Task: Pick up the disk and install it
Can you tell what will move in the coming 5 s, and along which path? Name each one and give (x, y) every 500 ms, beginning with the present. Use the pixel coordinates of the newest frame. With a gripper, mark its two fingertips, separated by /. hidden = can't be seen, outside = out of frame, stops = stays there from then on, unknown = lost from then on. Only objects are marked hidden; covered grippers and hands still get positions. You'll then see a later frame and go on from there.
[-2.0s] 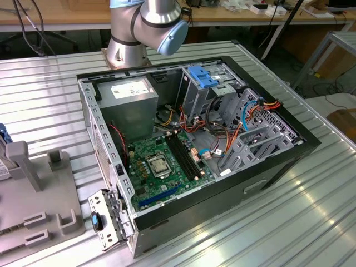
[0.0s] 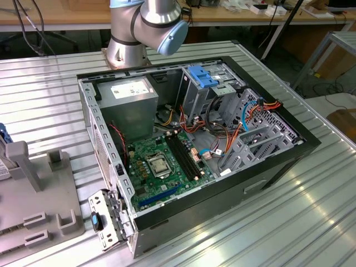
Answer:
hard disk in blue caddy: (2, 152) (2, 152) (1, 151) (1, 151) (1, 151) (1, 151) (1, 151) (1, 151) (1, 149) (1, 146) (1, 144)

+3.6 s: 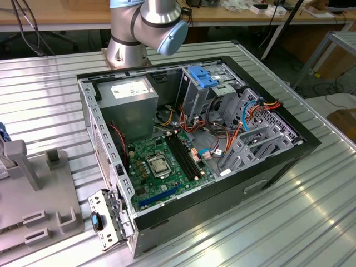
hard disk in blue caddy: (1, 151) (1, 149) (1, 146) (1, 143) (1, 140) (0, 136) (0, 132) (0, 128) hidden hidden hidden

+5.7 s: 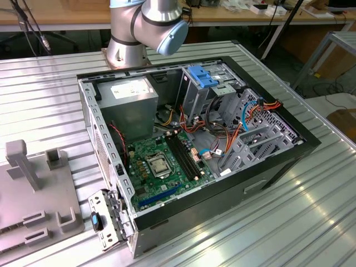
hard disk in blue caddy: hidden hidden hidden hidden hidden (3, 57) (9, 44) (16, 31) (26, 23) (38, 24) (48, 25)

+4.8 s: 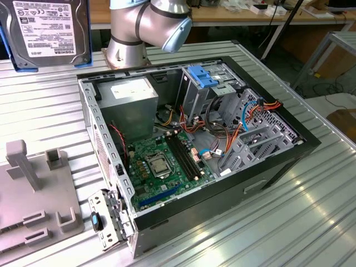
hard disk in blue caddy: (46, 24) (52, 27) (65, 30) (87, 32) (108, 33) (130, 34) (141, 35) (150, 37) (158, 42) (166, 44) (174, 46)
gripper: outside outside outside outside outside outside/(115, 2) outside/(130, 5) (131, 2)/(138, 10) (139, 9)/(145, 18) (152, 13)/(159, 22) (160, 17)/(167, 26)

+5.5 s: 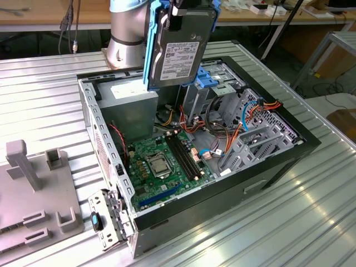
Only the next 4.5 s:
hard disk in blue caddy: (180, 48) (187, 52) (191, 55) (191, 55) (191, 55) (191, 55) (195, 55) (199, 55) (203, 56) (205, 58)
gripper: (167, 20)/(174, 29) (174, 27)/(182, 36) (179, 30)/(187, 39) (179, 30)/(187, 39) (179, 30)/(187, 39) (179, 30)/(187, 39) (179, 30)/(187, 39) (188, 30)/(196, 39) (191, 32)/(199, 41) (197, 37)/(206, 46)

